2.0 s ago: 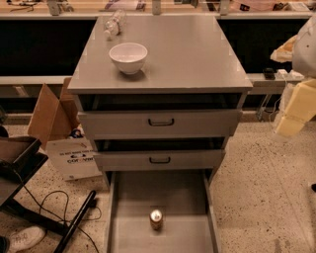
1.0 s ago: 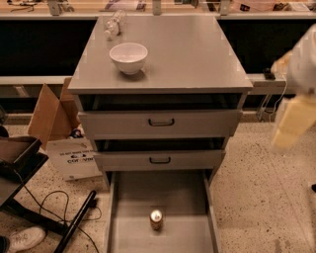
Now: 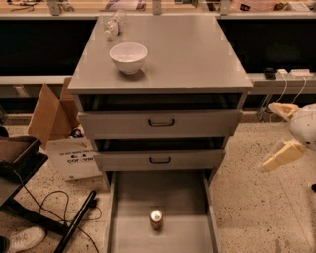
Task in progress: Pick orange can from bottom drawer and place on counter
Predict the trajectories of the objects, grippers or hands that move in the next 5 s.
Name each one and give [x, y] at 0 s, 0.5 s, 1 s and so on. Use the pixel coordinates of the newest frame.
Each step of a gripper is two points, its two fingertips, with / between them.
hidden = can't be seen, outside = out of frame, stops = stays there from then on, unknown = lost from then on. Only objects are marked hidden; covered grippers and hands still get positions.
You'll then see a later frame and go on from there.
robot gripper: [269, 106]/[260, 169] [265, 112]/[256, 173] [261, 118]/[252, 176] [236, 151]/[221, 203] [215, 173]/[201, 220] [205, 183]/[191, 227] [202, 186]/[188, 229] [188, 187]/[174, 229] [172, 196]/[159, 235] [159, 203]/[150, 233] [148, 209]/[144, 226]

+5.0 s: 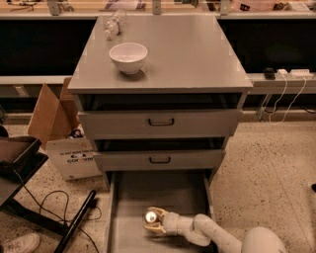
orange can: [152, 220] [153, 220] [155, 218] [170, 213] [181, 206] [195, 174] [208, 147] [215, 129] [215, 127] [222, 93] [229, 58]
robot gripper: [148, 209]/[144, 226] [148, 209]/[146, 224] [151, 208]/[148, 223] [166, 200]/[162, 214] [177, 192]/[172, 205] [190, 160]/[184, 173] [202, 130]/[195, 145] [209, 112]/[201, 126] [209, 110]/[201, 124] [216, 75]/[208, 87] [223, 40]/[214, 51]

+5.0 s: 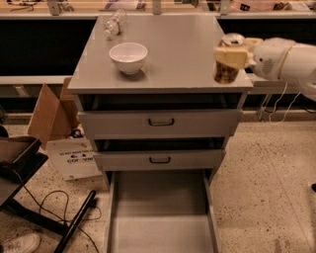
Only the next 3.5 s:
orange can: [229, 58] [223, 45] [212, 44] [197, 53] [197, 53] [198, 53] [202, 55] [204, 56]
robot gripper: [223, 40]/[214, 51] [217, 28]/[209, 37] [207, 28]/[199, 36] [192, 38]/[185, 46] [191, 38]/[184, 46] [202, 33]/[186, 46] [235, 18]/[193, 46] [251, 11]/[203, 46]

